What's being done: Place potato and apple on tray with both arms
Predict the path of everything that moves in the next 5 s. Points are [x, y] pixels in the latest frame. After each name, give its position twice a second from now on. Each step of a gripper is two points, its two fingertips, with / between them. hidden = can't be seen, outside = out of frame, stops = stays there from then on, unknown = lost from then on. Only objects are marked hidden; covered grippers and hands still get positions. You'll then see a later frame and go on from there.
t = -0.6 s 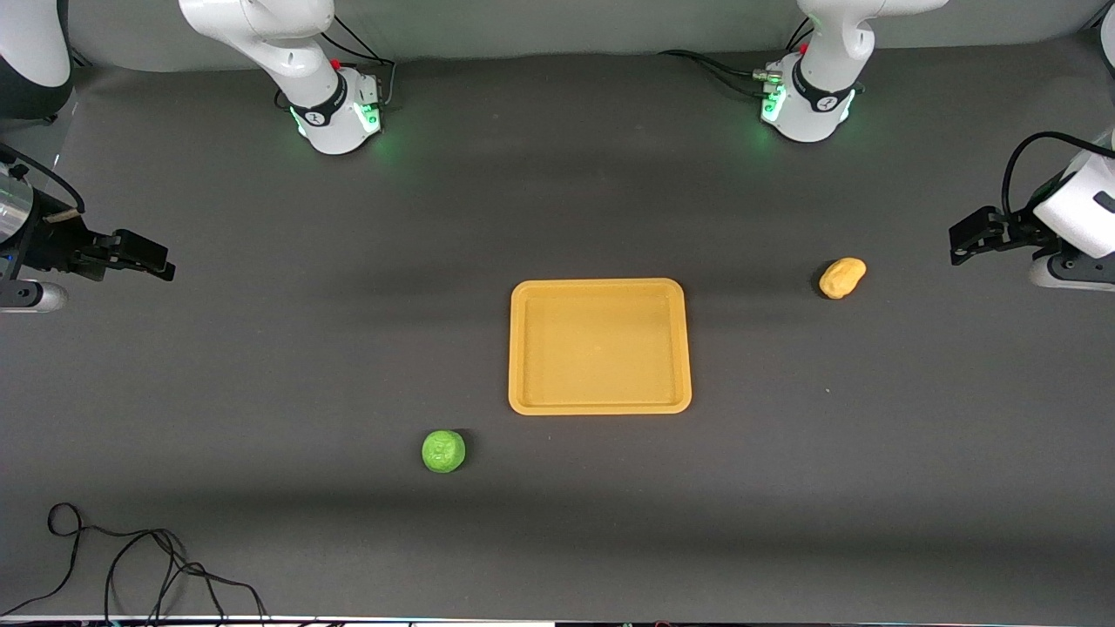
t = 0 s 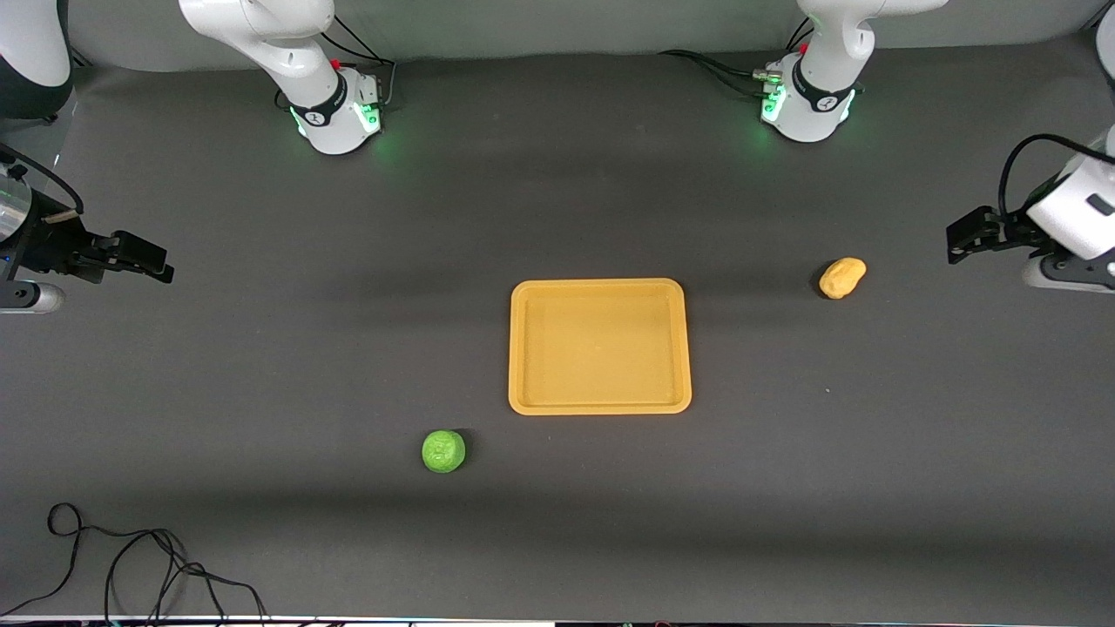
yellow potato: [843, 277] [843, 277] [843, 277] [841, 277] [829, 283] [749, 309] [677, 337] [666, 342] stops
green apple: [443, 451] [443, 451] [443, 451] [443, 451] [443, 451] [443, 451] [443, 451] [443, 452] [443, 453] [425, 454] [404, 388]
robot's left gripper: [954, 258]/[1029, 263] [890, 252]/[947, 262] [838, 253]/[876, 279] [820, 256]/[853, 282] [834, 261]/[855, 277] [728, 302]/[754, 306] [660, 330]/[686, 328] [645, 338]/[670, 335] [647, 337]/[673, 335] [649, 343]/[694, 339] [775, 319]/[833, 320]
robot's right gripper: [105, 276]/[169, 277] [104, 279]/[168, 279] [104, 280]/[168, 280] [105, 281]/[169, 280] [211, 347]/[276, 341] [343, 391]/[405, 387] [388, 439]/[442, 437] [411, 451]/[459, 450] [422, 450]/[458, 449] [406, 452]/[441, 452] [377, 384]/[418, 383]

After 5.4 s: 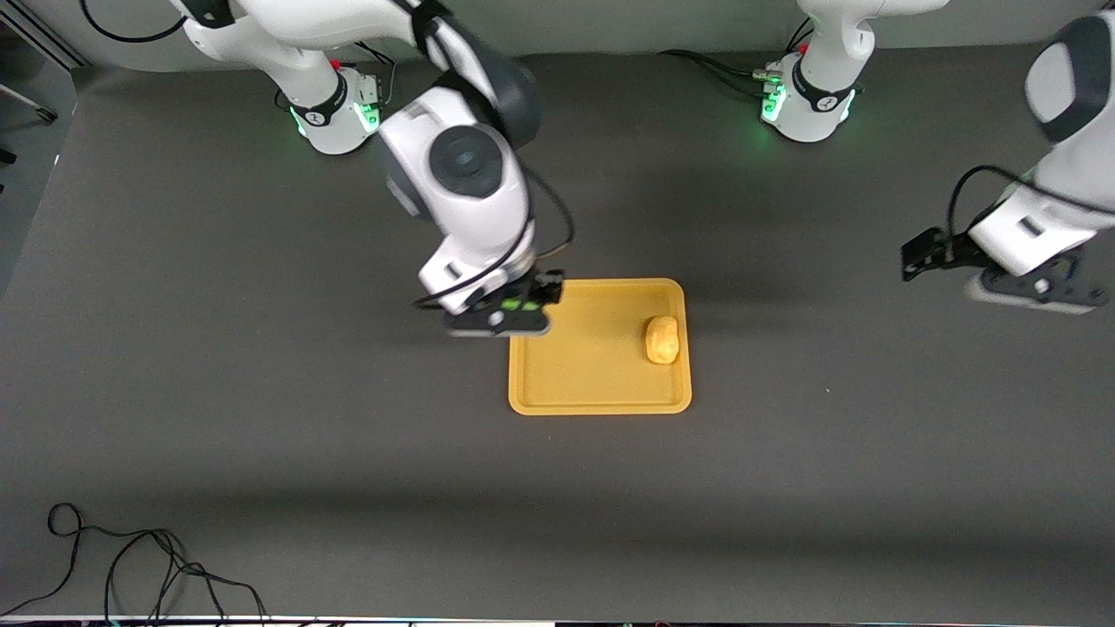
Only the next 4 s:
green apple: [521, 305] [594, 305] hidden hidden [594, 347] stops
robot's left gripper: [907, 276]/[973, 284] [933, 252]/[1002, 259] [933, 252]/[1003, 258] [929, 252]/[998, 258] [928, 252]/[997, 258] [929, 253]/[998, 258] [931, 253]/[1000, 258] [937, 252]/[1007, 259] [944, 253]/[1014, 259]
robot's right gripper: [498, 308]/[538, 308] [574, 300]/[610, 302] [577, 339]/[609, 341] [576, 344]/[614, 345] [545, 306]/[600, 311] [427, 262]/[491, 268] [197, 256]/[266, 254] [86, 267]/[155, 264] [87, 258]/[155, 255]

